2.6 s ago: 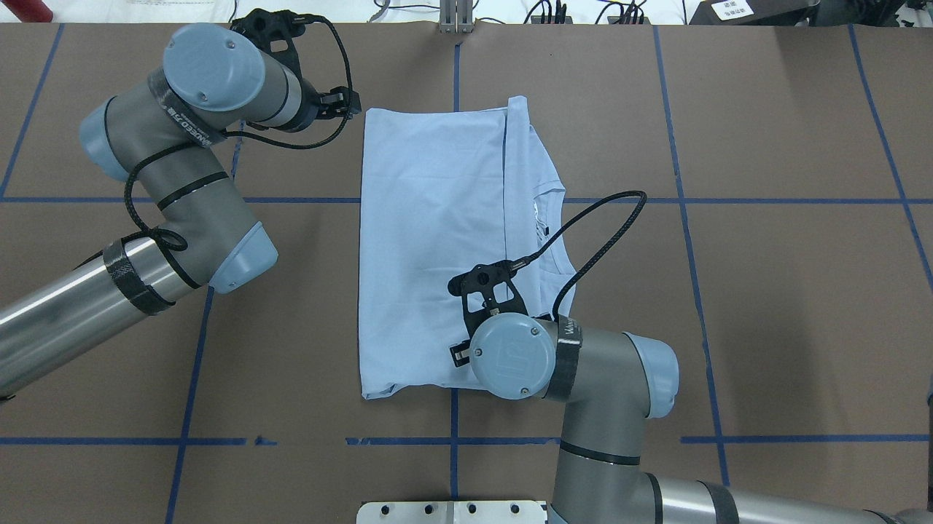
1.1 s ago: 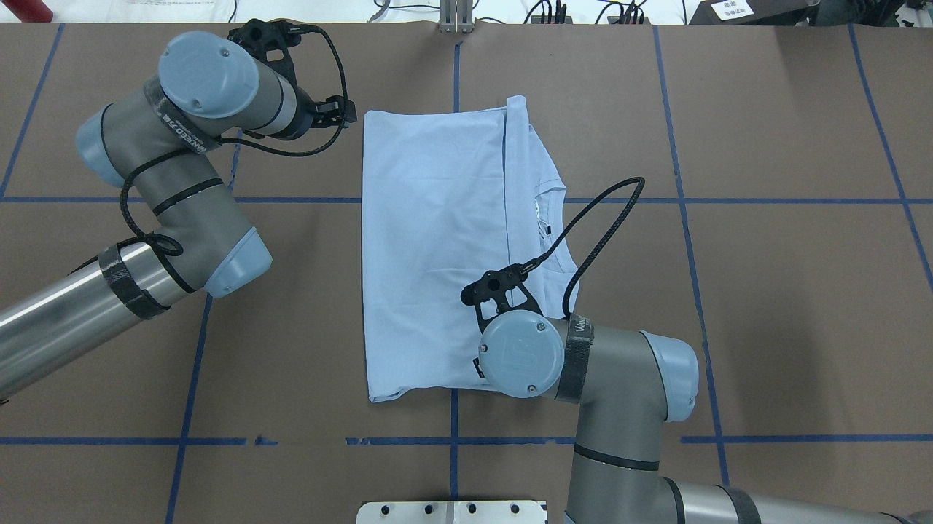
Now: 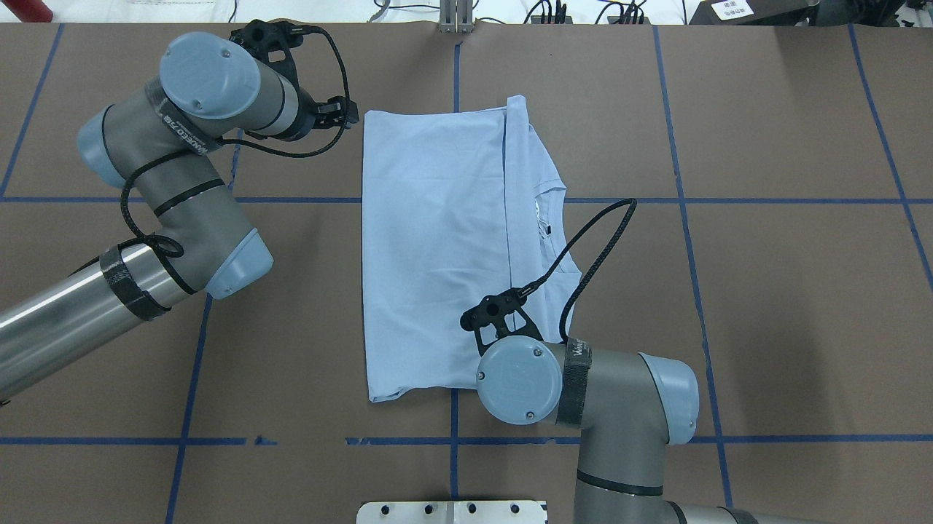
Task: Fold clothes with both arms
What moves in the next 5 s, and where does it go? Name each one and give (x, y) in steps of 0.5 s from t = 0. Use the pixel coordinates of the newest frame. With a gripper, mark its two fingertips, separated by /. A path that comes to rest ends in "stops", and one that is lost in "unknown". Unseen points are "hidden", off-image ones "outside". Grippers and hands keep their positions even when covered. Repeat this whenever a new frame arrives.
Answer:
light blue shirt: (459, 250) (459, 250) (461, 251) (468, 255) (494, 277) stops
robot's left gripper: (293, 131)/(346, 122) (294, 131)/(347, 122) (294, 131)/(347, 122) (292, 131)/(345, 123) (293, 131)/(345, 122) (294, 131)/(347, 123) (303, 121)/(357, 112) (313, 114)/(368, 105) stops
robot's right gripper: (520, 373)/(538, 364) (533, 364)/(534, 364) (549, 340)/(549, 340) (614, 370)/(614, 370) (608, 369)/(635, 365) (551, 307)/(609, 300) (538, 281)/(594, 274) (526, 279)/(578, 271) (542, 294)/(594, 285) (551, 299)/(602, 290) (565, 306)/(616, 296)

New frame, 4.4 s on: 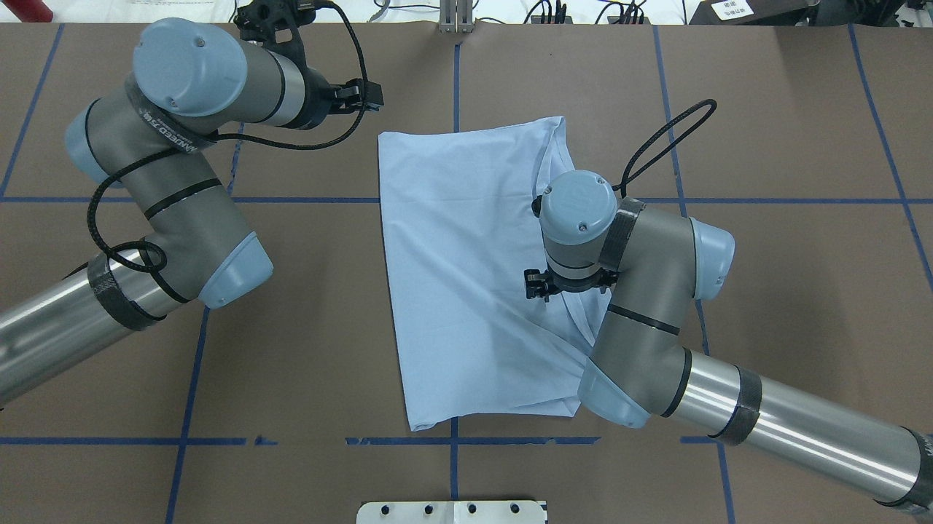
robot's right gripper: (548, 297)/(599, 289) (563, 304)/(614, 295) (570, 309)/(621, 298) (566, 310)/(618, 299) (569, 313)/(621, 301) (590, 303)/(642, 289) (596, 293)/(649, 278) (572, 323)/(625, 306) (571, 336)/(624, 319) (578, 338)/(630, 321) (587, 328)/(638, 310)

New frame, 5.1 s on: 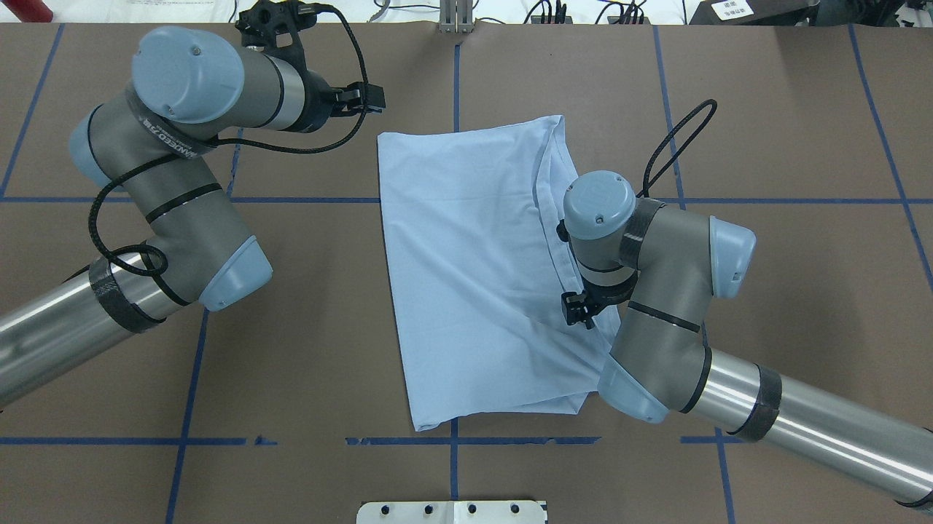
robot's left gripper: (322, 115)/(377, 106) (324, 117)/(378, 108) (324, 118)/(378, 109) (323, 118)/(377, 110) (323, 120)/(376, 112) (323, 120)/(376, 112) (324, 119)/(377, 111) (325, 119)/(378, 110) (324, 120)/(377, 112) (324, 124)/(376, 114) (351, 193)/(398, 171)
robot's right gripper: (590, 325)/(641, 307) (609, 300)/(660, 281) (610, 269)/(661, 251) (565, 238)/(612, 222) (563, 242)/(592, 232) (561, 255)/(583, 247) (570, 258)/(572, 257) (590, 247)/(591, 247) (609, 244)/(625, 238) (571, 197)/(620, 183) (558, 170)/(610, 166)

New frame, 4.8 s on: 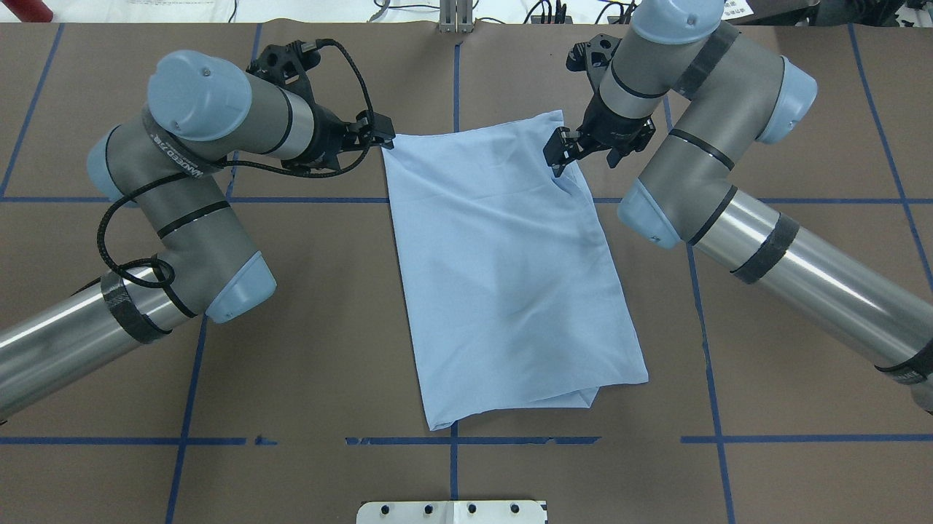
light blue shirt: (507, 271) (507, 271) (507, 271) (507, 271) (507, 271) (507, 271) (507, 271) (507, 271) (506, 269) (489, 250) (476, 233)
robot's left gripper: (341, 165)/(390, 146) (348, 179)/(396, 165) (358, 134)/(405, 127) (358, 124)/(401, 118) (363, 127)/(403, 121) (370, 131)/(409, 126) (375, 139)/(414, 134) (387, 144)/(409, 141) (400, 145)/(403, 145) (389, 123)/(390, 123) (375, 85)/(376, 84)
robot's right gripper: (558, 174)/(608, 165) (563, 164)/(615, 163) (569, 156)/(621, 156) (569, 154)/(622, 155) (572, 150)/(625, 152) (574, 148)/(627, 150) (574, 148)/(627, 150) (576, 147)/(628, 149) (577, 145)/(630, 148) (581, 142)/(634, 145) (584, 140)/(637, 143)

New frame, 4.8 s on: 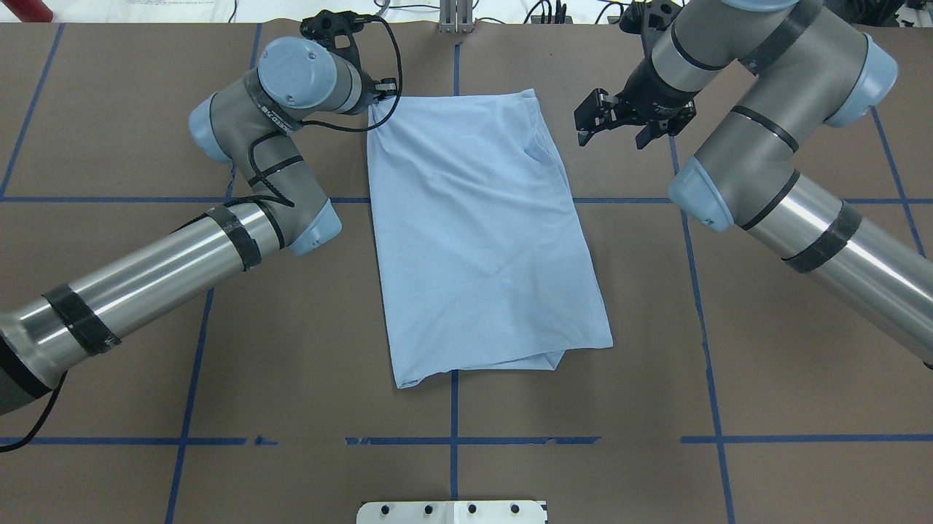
light blue shirt: (478, 237) (472, 225) stops
robot's left gripper: (374, 96)/(375, 96) (381, 65)/(383, 64) (353, 53)/(391, 47) (326, 94)/(375, 83) (327, 245)/(372, 214) (362, 356)/(402, 317) (361, 358)/(398, 322) (381, 348)/(404, 327) (383, 343)/(399, 329) (361, 353)/(403, 321) (360, 354)/(401, 323)
robot's right gripper: (582, 142)/(635, 144) (587, 140)/(640, 143) (589, 139)/(642, 143) (601, 161)/(655, 167) (615, 199)/(670, 207) (618, 207)/(673, 215) stops

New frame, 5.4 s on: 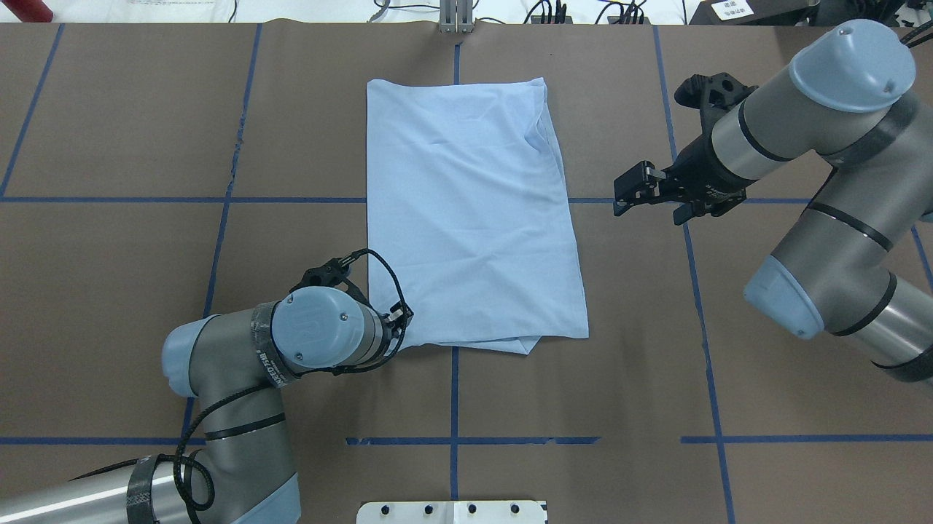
light blue shirt: (469, 220) (468, 221) (462, 231) (460, 234) stops
robot's left gripper: (373, 347)/(395, 330) (386, 338)/(387, 337) (371, 343)/(373, 342) stops
robot's right gripper: (617, 211)/(672, 219) (616, 211)/(671, 220) (578, 248)/(634, 264) (526, 326)/(579, 349) (507, 346)/(560, 368) (505, 340)/(557, 362) (510, 338)/(561, 359) (510, 337)/(558, 357) (522, 345)/(537, 351) (525, 347)/(531, 350) (516, 344)/(519, 345)

